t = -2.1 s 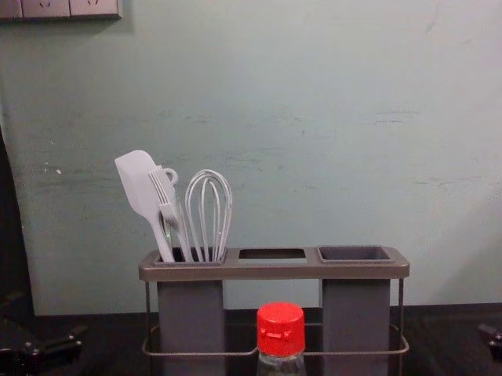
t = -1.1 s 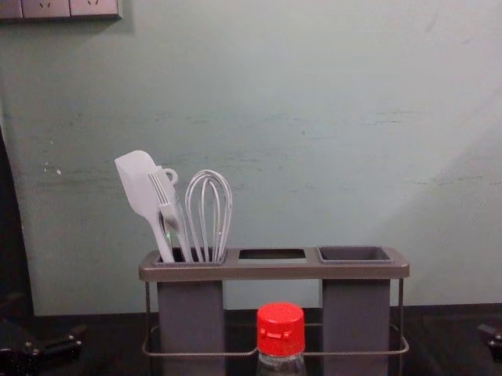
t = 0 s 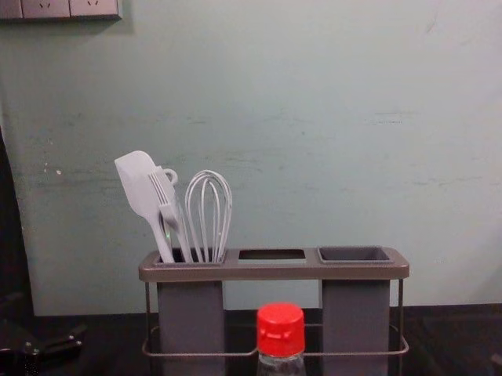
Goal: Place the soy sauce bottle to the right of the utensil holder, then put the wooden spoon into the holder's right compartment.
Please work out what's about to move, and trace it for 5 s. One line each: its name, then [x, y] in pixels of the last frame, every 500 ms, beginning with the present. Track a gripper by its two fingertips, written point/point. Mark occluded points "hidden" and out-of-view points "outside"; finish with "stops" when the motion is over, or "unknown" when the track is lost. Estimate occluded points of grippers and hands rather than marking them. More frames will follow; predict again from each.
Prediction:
soy sauce bottle with red cap: [281, 352] [281, 352] [281, 352] [281, 352] [281, 352] [280, 352] [301, 346] [387, 335] [480, 328] [488, 320] [469, 311]
right gripper: [446, 374]/[493, 363] outside [278, 374]/[353, 337] [259, 368]/[334, 327] [228, 355]/[302, 312] [235, 343]/[289, 310] [268, 317]/[311, 296] [356, 281]/[404, 266] [458, 267]/[494, 255] [471, 255]/[499, 245] [448, 241]/[487, 235]

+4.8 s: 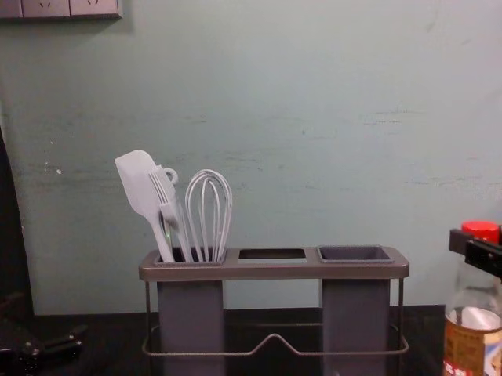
soy sauce bottle with red cap: [475, 311] [459, 312] [449, 314] [443, 318] [443, 323] stops
right gripper: [454, 240]/[493, 234] [438, 241]/[477, 236] [430, 243]/[468, 238] [425, 248]/[464, 244] [424, 255]/[458, 246] [433, 217]/[487, 203] [409, 230]/[477, 204] [389, 286]/[454, 258] [369, 342]/[430, 312] [353, 374]/[413, 344] [337, 374]/[400, 345]

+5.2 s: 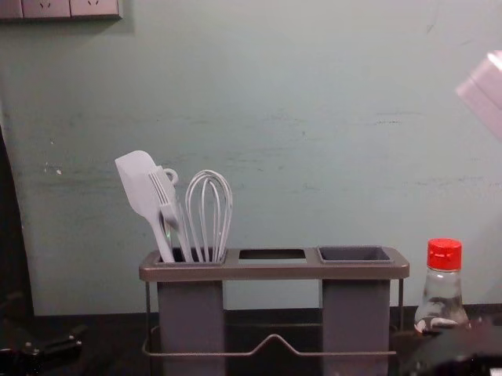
wooden spoon: hidden hidden hidden hidden hidden hidden hidden hidden hidden [339, 350] [396, 277]
right gripper: [329, 374]/[394, 345] [294, 374]/[333, 374] outside outside outside outside outside outside outside [304, 354]/[351, 351] [326, 241]/[377, 224]

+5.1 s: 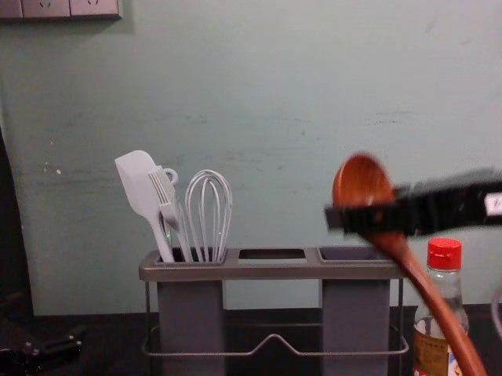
wooden spoon: [408, 262] [413, 238] [418, 213] [398, 180] [361, 141] [333, 118] [342, 159] [348, 198] [345, 223] [341, 240] [337, 246]
right gripper: [330, 219]/[383, 199] [339, 186]/[394, 169] [348, 153]/[405, 139] [334, 117]/[390, 108] [306, 81]/[359, 76] [286, 59]/[336, 58] [296, 97]/[347, 98] [302, 142]/[353, 140] [300, 173]/[352, 168] [299, 192]/[353, 184] [300, 194]/[359, 184]

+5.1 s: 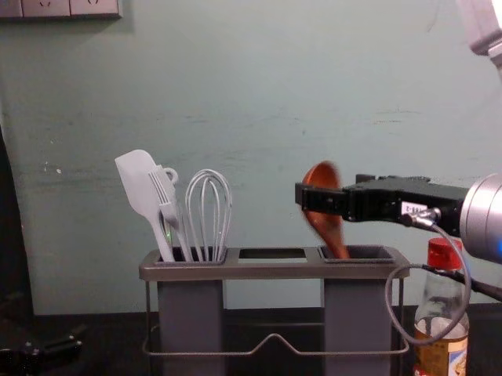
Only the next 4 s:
right gripper: [300, 194]/[360, 183] [347, 106]/[415, 100] [442, 91]/[482, 86] [475, 172]/[500, 167] [473, 267]/[500, 264] [466, 283]/[500, 282] stops

